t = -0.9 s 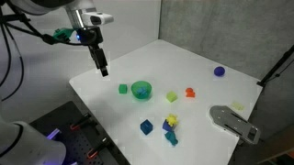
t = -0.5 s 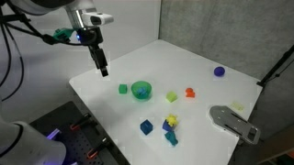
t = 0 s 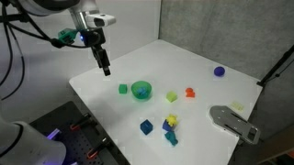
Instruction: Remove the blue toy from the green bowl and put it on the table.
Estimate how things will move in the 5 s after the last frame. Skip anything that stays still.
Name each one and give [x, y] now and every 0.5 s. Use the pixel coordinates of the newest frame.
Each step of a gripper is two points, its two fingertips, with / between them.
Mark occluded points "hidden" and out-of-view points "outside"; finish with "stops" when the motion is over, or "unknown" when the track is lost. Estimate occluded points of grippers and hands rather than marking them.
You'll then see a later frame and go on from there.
blue toy: [142, 91] [142, 91] [142, 91] [142, 91] [142, 91] [143, 91] [144, 90] [145, 90] [149, 84] [154, 88] [155, 101]
gripper: [107, 76]/[102, 69] [118, 73]/[112, 65] [130, 73]/[123, 65] [140, 80]/[133, 73] [144, 88]/[137, 81] [144, 93]/[137, 86] [144, 93]/[138, 87] [146, 90]/[143, 87] [149, 82]/[147, 80] [155, 83]/[153, 81] [157, 97]/[155, 93]

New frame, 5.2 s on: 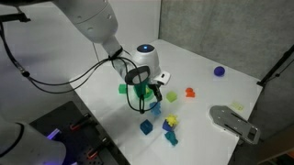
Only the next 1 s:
gripper: [159, 101]/[156, 94] [162, 100]/[157, 89] [160, 94]/[154, 83]

